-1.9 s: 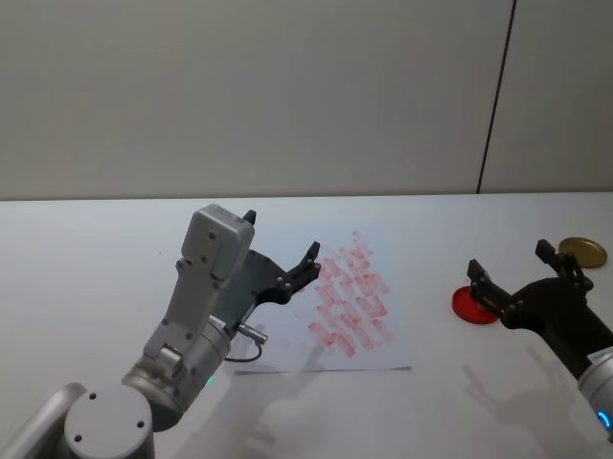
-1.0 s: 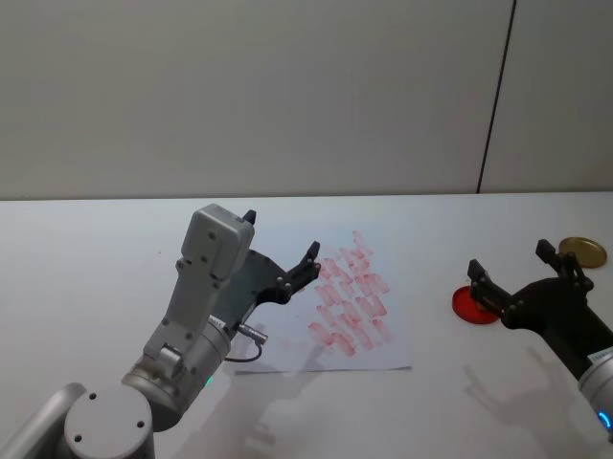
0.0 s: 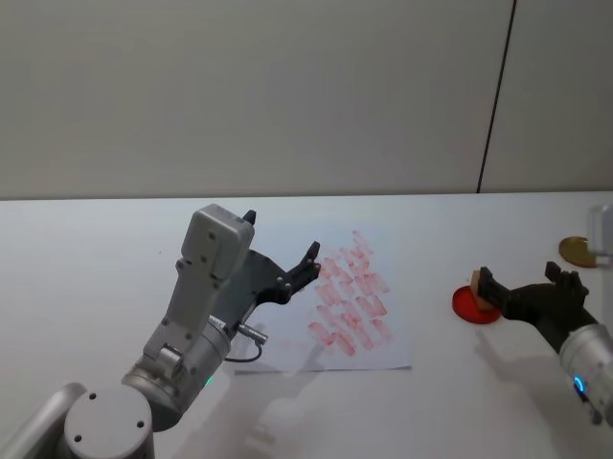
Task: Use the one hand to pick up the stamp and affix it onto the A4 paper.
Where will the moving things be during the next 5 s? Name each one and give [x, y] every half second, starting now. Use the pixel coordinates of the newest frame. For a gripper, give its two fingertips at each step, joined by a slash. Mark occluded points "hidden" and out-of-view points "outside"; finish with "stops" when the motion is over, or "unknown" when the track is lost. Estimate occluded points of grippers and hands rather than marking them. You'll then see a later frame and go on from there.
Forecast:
wooden stamp: [483, 291] [482, 290] [480, 290] [480, 290] [480, 290] [481, 288] [478, 280] [474, 282] [476, 291] [477, 298] [473, 301]
right gripper: [483, 269]/[551, 264] [468, 271]/[534, 268] [453, 273]/[518, 273] [451, 277]/[504, 277] [460, 281]/[494, 280] [469, 281]/[493, 278] [468, 272]/[491, 270] [465, 273]/[486, 271] [467, 283]/[488, 281] [468, 291]/[488, 289] [464, 295]/[484, 294]

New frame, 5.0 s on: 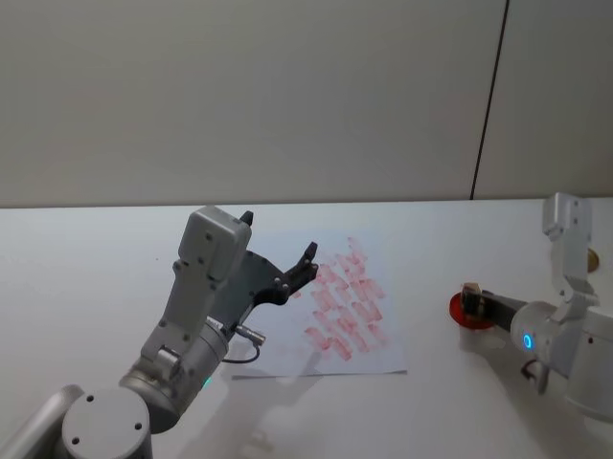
wooden stamp: [473, 301] [475, 299] [467, 264] [453, 237] [417, 245] [381, 253] [356, 259] [348, 259] [341, 260] [342, 261] [343, 256]
right gripper: [464, 295]/[484, 294] [465, 293]/[486, 292] [457, 259]/[479, 256] [443, 233]/[466, 228] [407, 240]/[429, 236] [372, 248]/[393, 245] [347, 253]/[367, 250] [337, 254]/[358, 251] [329, 255]/[351, 252] stops

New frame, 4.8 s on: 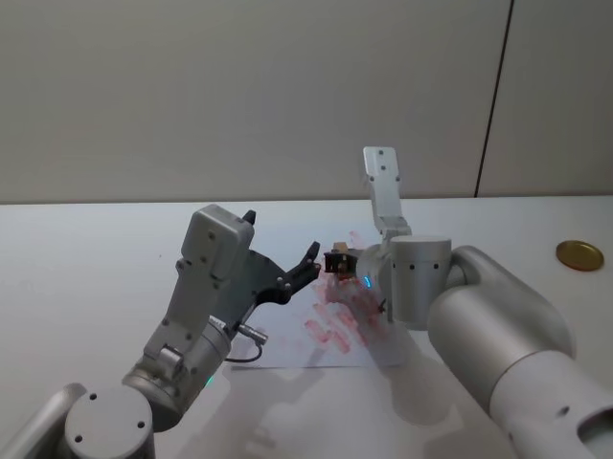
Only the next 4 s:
wooden stamp: [342, 261] [344, 248] [345, 234] [352, 217] [385, 197] [434, 237] [463, 274] [472, 285] [477, 289]
right gripper: [329, 256]/[351, 253] [330, 246]/[354, 242] [331, 235]/[356, 231] [338, 220]/[363, 215] [370, 199]/[396, 193] [420, 239]/[445, 234] [449, 277]/[474, 273] [451, 274]/[493, 272] [446, 263]/[511, 261]

